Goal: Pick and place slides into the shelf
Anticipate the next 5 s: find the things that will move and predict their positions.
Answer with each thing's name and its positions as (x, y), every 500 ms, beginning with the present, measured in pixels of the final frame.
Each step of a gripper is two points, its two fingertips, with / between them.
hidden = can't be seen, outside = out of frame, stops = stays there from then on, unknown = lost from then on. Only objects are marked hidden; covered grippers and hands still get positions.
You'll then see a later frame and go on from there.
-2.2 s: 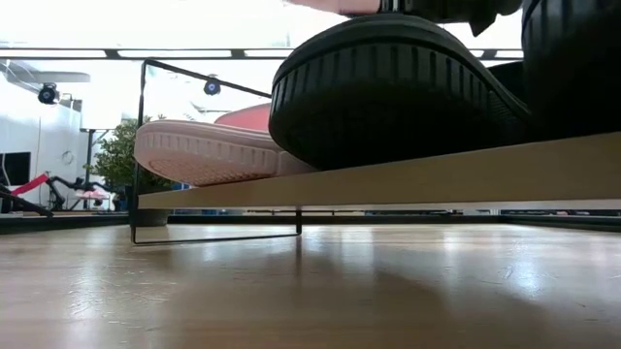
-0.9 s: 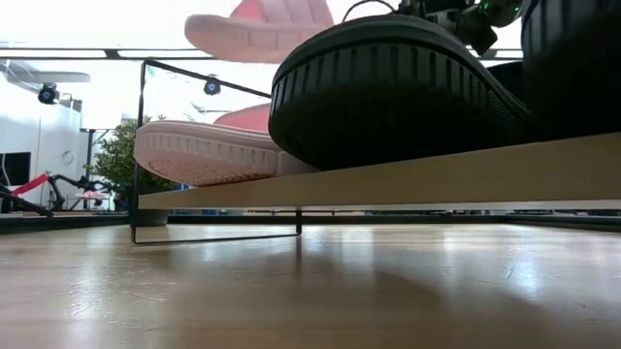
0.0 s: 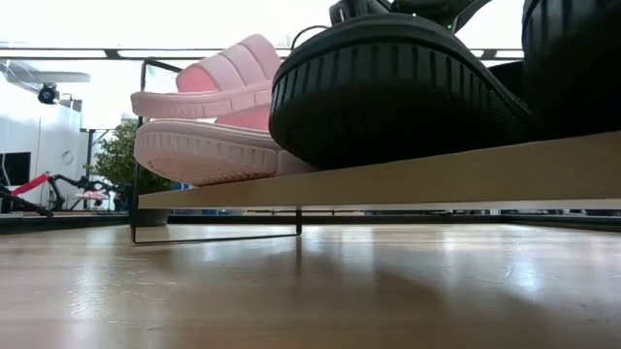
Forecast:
pink slide: (244, 85) (243, 109) (237, 110) (226, 126) (212, 150) (210, 155) (206, 158) (206, 158) stops
robot's right gripper: (314, 84)/(316, 91) (325, 107)/(328, 114) (320, 103)/(322, 110) (319, 107)/(321, 114) (306, 135)/(309, 142) (309, 148)/(312, 154) (309, 161)/(314, 172) (312, 167)/(320, 180) (314, 167)/(327, 187) (313, 162)/(328, 189) (322, 167)/(340, 197)

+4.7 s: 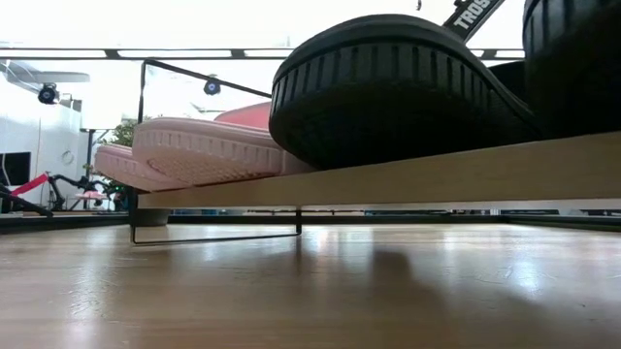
pink slide: (209, 157) (213, 157) (229, 160) (234, 161) (238, 161) stops
pink slide: (246, 145) (249, 145) (265, 150) (269, 152) (273, 153) stops
wooden shelf with metal frame: (388, 176) (390, 176) (400, 179) (402, 180) (405, 181) stops
black slide: (408, 97) (409, 97) (410, 109) (411, 111) (412, 114) stops
black slide: (584, 64) (585, 64) (575, 71) (573, 73) (572, 75) stops
robot's right gripper: (319, 165)/(336, 193) (319, 163)/(340, 197) (326, 165)/(348, 198) (336, 164)/(358, 195) (343, 166)/(365, 195) (346, 142)/(366, 169) (356, 97)/(371, 124) (373, 44)/(383, 70) (397, 10)/(401, 26) outside outside

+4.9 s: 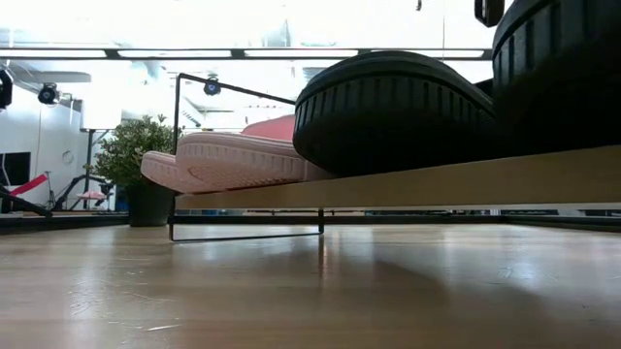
robot's left gripper: outside outside outside outside outside (180, 24)/(180, 24) (171, 45)/(171, 45) (162, 68)/(162, 68) (159, 81)/(159, 81) (161, 80)/(161, 80) (163, 87)/(163, 87)
robot's right gripper: outside outside outside outside outside (439, 21)/(439, 21) (457, 39)/(457, 39) (462, 54)/(462, 54) (466, 48)/(466, 48) (466, 49)/(466, 49) (466, 76)/(466, 76)

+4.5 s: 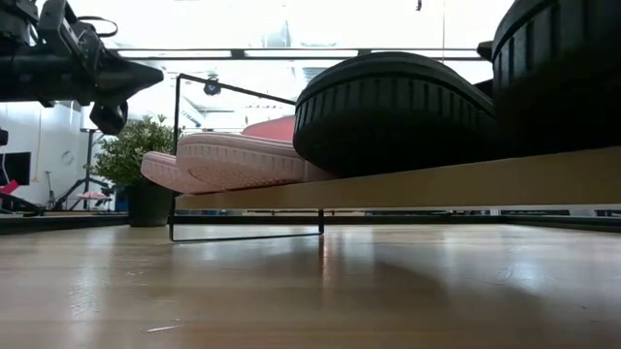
robot's right gripper: (466, 49)/(466, 49) (466, 76)/(466, 76) stops

